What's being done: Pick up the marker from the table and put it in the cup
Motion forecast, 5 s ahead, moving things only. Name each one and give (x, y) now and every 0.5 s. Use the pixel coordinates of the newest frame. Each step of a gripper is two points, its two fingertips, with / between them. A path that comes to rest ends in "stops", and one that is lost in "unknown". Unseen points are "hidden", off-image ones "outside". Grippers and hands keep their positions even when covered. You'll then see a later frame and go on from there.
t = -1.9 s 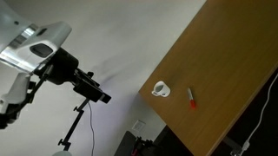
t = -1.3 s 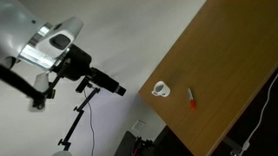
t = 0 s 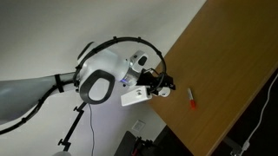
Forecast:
gray marker with red cap: (192, 99) (192, 99) (192, 99) (192, 99) (192, 99) (192, 99) (192, 99) (192, 99) (192, 97) (193, 90) (186, 83)
gripper: (174, 88)/(159, 93) (175, 89)/(159, 94) (181, 91)/(165, 98) (188, 91)/(174, 98) (195, 92)/(181, 98) (198, 95)/(184, 101) (196, 96)/(186, 100) (193, 97)/(190, 98) (193, 96)/(190, 98) (195, 88)/(192, 89) (189, 83)/(186, 84)

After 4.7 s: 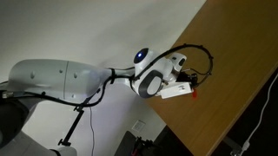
gray marker with red cap: (194, 87) (179, 80) (168, 75) (163, 73) (161, 71) (157, 68) (153, 68) (150, 69) (148, 70) (150, 74) (152, 77)
gripper: (196, 85)/(192, 86) (181, 79)/(178, 80) (167, 73)/(165, 74) (166, 73)/(163, 73) (162, 70)/(160, 71) (158, 66)/(155, 67) (155, 67)/(152, 68) (152, 66)/(150, 67) (147, 69)/(145, 71) (145, 73)/(143, 75) (146, 74)/(144, 76)

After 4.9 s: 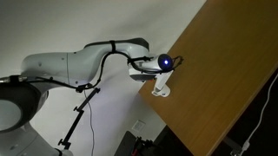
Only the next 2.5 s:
gripper: (146, 74)/(144, 76) (149, 77)/(147, 79) (152, 81)/(150, 83) (153, 83)/(151, 85) (155, 80)/(149, 87) (151, 74)/(144, 84)

